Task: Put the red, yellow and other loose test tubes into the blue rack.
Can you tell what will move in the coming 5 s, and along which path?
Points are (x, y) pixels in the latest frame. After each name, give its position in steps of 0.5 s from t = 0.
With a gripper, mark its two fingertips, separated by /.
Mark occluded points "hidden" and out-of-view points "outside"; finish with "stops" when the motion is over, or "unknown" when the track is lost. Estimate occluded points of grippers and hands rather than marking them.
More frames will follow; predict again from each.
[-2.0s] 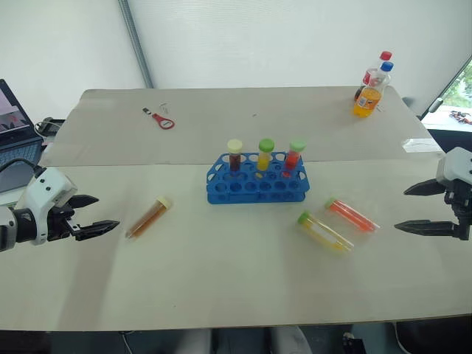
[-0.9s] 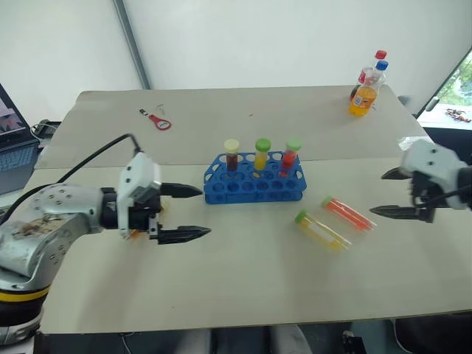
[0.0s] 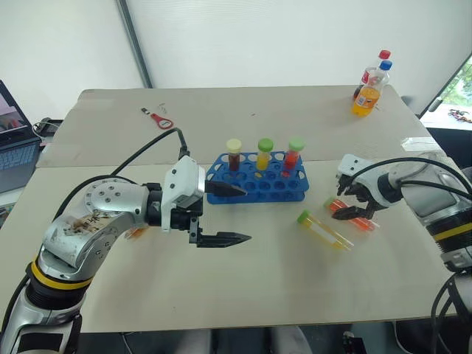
red test tube with green cap: (351, 215) (351, 215) (350, 167) (313, 157) (299, 162) (294, 162) (291, 164) (293, 175) (289, 177) (297, 179) (301, 179)
yellow test tube with green cap: (324, 231) (324, 231) (326, 232) (324, 232) (318, 229) (318, 229) (318, 229) (318, 229) (317, 229) (325, 231) (335, 225)
left gripper: (247, 193)/(251, 237) (247, 198)/(252, 241) (221, 181)/(232, 218) (226, 168)/(238, 206) (223, 185)/(230, 224) (221, 186)/(229, 225) (221, 186)/(229, 224) (222, 183)/(231, 221) (217, 192)/(224, 231) (228, 210)/(228, 254) (235, 213)/(236, 259)
right gripper: (344, 193)/(332, 216) (344, 202)/(336, 213) (347, 154)/(336, 167) (322, 147)/(304, 153) (306, 153)/(291, 156) (301, 153)/(286, 157) (299, 155)/(282, 159) (306, 163)/(284, 166) (324, 178)/(300, 194) (316, 209)/(303, 232) (326, 205)/(312, 226)

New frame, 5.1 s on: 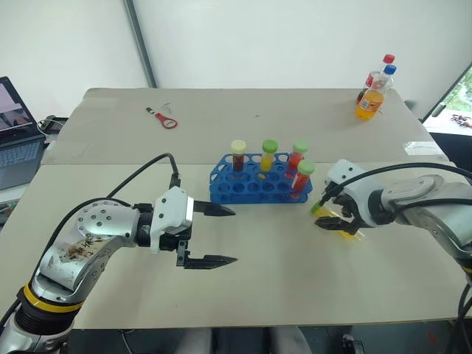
red test tube with green cap: (302, 179) (299, 179) (299, 179) (299, 179) (297, 178) hidden hidden (291, 176) stops
yellow test tube with green cap: (337, 223) (331, 226) (329, 229) (311, 224) (277, 199) (262, 160) (259, 164) (259, 165) (261, 169) (263, 174) (264, 176)
left gripper: (236, 213)/(237, 259) (240, 215)/(241, 262) (241, 219)/(241, 267) (225, 210)/(228, 254) (203, 193)/(212, 232) (205, 187)/(214, 226) (206, 188)/(215, 226) (207, 187)/(216, 226) (194, 185)/(204, 221) (157, 184)/(174, 213) (142, 194)/(159, 218)
right gripper: (330, 202)/(314, 222) (325, 206)/(311, 226) (328, 214)/(316, 232) (310, 214)/(300, 228) (281, 190)/(266, 201) (271, 154)/(252, 157) (266, 159)/(250, 161) (268, 159)/(250, 162) (268, 166)/(253, 176) (268, 180)/(257, 205) (258, 195)/(254, 230)

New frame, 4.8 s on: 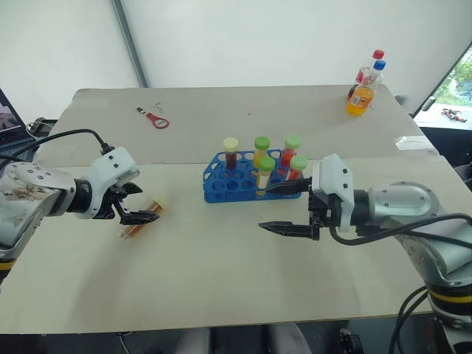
red test tube with green cap: (294, 176) (294, 175) (295, 175) (296, 175) (296, 175) (298, 175) (304, 176) stops
yellow test tube with green cap: (264, 176) (264, 176) (265, 176) (265, 176) (266, 176) (268, 175) (273, 175) stops
brown test tube with cream cap: (143, 218) (143, 218) (144, 218) (142, 215) (141, 212) (217, 173) (237, 160) (243, 160) (248, 161) (248, 164) (243, 170)
left gripper: (143, 191)/(160, 216) (139, 199)/(157, 221) (137, 204)/(156, 224) (140, 204)/(155, 219) (142, 204)/(154, 214) (219, 160)/(232, 169) (237, 146)/(249, 155) (242, 148)/(256, 155) (246, 151)/(260, 158) (234, 157)/(247, 167) (202, 167)/(217, 186)
right gripper: (264, 190)/(258, 224) (250, 203)/(247, 239) (238, 215)/(238, 254) (247, 210)/(245, 248) (255, 206)/(251, 242) (284, 206)/(273, 237) (290, 209)/(276, 237) (293, 210)/(278, 237) (295, 210)/(278, 236) (306, 205)/(289, 230) (332, 191)/(316, 218)

